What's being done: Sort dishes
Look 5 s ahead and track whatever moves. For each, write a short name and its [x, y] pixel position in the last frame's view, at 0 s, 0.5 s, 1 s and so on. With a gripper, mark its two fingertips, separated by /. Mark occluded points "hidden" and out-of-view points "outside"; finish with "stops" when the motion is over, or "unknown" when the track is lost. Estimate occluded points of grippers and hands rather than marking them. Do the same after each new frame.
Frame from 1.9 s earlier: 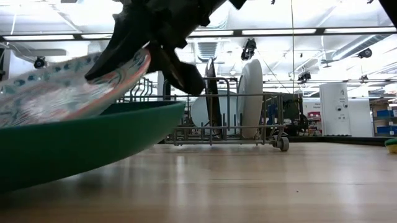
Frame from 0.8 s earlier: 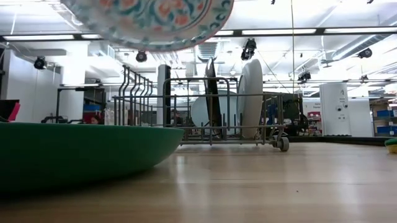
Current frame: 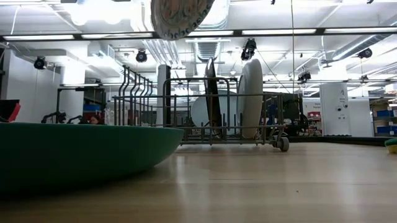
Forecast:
floral patterned plate: [184, 0] [205, 34] [200, 49] [195, 65] [192, 78] [190, 86] [189, 87] [188, 92] [187, 95] [186, 99] [185, 101]
robot's left gripper: outside [48, 20]/[48, 20] [63, 35]/[63, 35] [59, 41]/[59, 41] [59, 43]/[59, 43] [60, 43]/[60, 43] [60, 43]/[60, 43] stops
robot's right gripper: outside [205, 12]/[204, 10] [199, 28]/[198, 27] [192, 49]/[191, 48] [189, 62]/[187, 61] [187, 70]/[185, 70] [187, 71]/[185, 70] [185, 76]/[184, 76] [185, 80]/[183, 79] [186, 81]/[180, 78] [181, 76]/[173, 71]

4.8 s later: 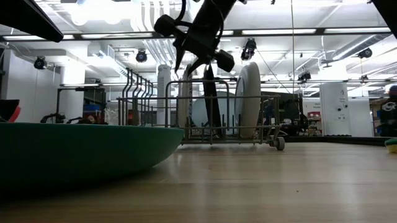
large green plate: [43, 158] [43, 158] [43, 158] [43, 158] [43, 158] [43, 158] [43, 158] [36, 158] [35, 158] [36, 159] [53, 150]
robot's left gripper: [62, 42]/[62, 42] [62, 42]/[62, 42] [61, 42]/[61, 42] [53, 49]/[53, 49] [2, 89]/[2, 89] outside outside outside outside outside outside
robot's right gripper: [183, 78]/[175, 74] [185, 67]/[176, 62] [196, 53]/[187, 46] [217, 16]/[217, 9] [260, 19]/[264, 21] [257, 32]/[262, 40] [204, 70]/[221, 90] [160, 101]/[194, 131] [114, 138]/[149, 163] [152, 160]/[154, 161] [160, 127]/[160, 127]

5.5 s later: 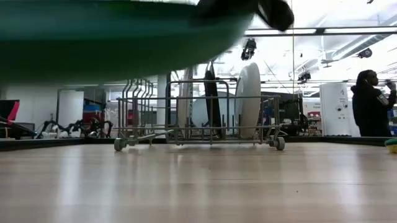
large green plate: [93, 36] hidden [208, 0] [204, 3] [195, 20] [184, 25] [175, 33] [169, 44] [164, 57] [159, 75] [159, 79]
robot's right gripper: [190, 30]/[190, 30] outside outside outside outside outside [189, 1]/[189, 1] [180, 1]/[180, 1] [171, 19]/[171, 19] [165, 34]/[165, 34] [164, 39]/[164, 39]

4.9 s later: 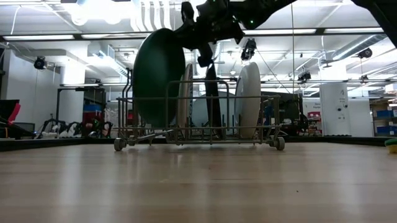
large green plate: [159, 79] [159, 82] [161, 84] [163, 86] [164, 89] [156, 89] stops
robot's left gripper: outside outside outside outside outside outside outside outside outside [167, 16]/[167, 16] [165, 33]/[165, 33]
robot's right gripper: [164, 38]/[164, 38] [165, 41]/[163, 37] [164, 41]/[163, 37] [163, 42]/[163, 38] [165, 47]/[164, 43] [164, 44]/[164, 39] [181, 26]/[182, 26] [206, 25]/[206, 25] [234, 32]/[234, 32] [244, 33]/[244, 33] [244, 40]/[244, 40]

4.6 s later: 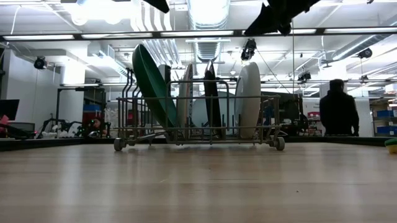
robot's left gripper: [168, 14]/[168, 14] [161, 40]/[161, 40] [160, 65]/[160, 65] [156, 72]/[156, 72] [166, 49]/[166, 49] [154, 23]/[156, 23] [146, 39]/[155, 39] [143, 52]/[152, 53] [140, 62]/[147, 64] [141, 63]/[146, 64] [148, 53]/[153, 53]
robot's right gripper: [244, 35]/[244, 35] [247, 42]/[247, 42] [248, 44]/[248, 44] [248, 44]/[248, 44] [248, 44]/[248, 44] [250, 47]/[250, 47] [252, 49]/[252, 49] stops

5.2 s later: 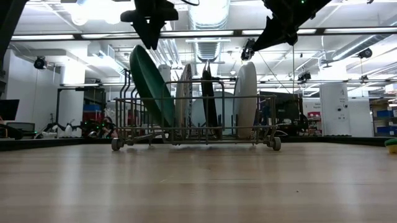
large green plate: [153, 89] [153, 89] [152, 89] [153, 89] [153, 89] [152, 85] [152, 81] [152, 81] [152, 81] [154, 81] [157, 80]
robot's left gripper: [149, 50]/[154, 50] [147, 53]/[152, 54] [140, 64]/[146, 65] [141, 65]/[147, 67] [141, 65]/[149, 67] [145, 57]/[147, 58] [146, 55]/[146, 55] [152, 40]/[152, 40] [129, 39]/[129, 39] [119, 66]/[120, 66] [145, 58]/[145, 58]
robot's right gripper: [252, 50]/[252, 50] [252, 50]/[252, 50] [252, 50]/[252, 50] [252, 50]/[252, 50] [253, 54]/[253, 54] [253, 54]/[253, 54] [253, 54]/[253, 54] [253, 54]/[253, 54] [255, 59]/[255, 59] [248, 51]/[248, 51] [242, 41]/[242, 41]

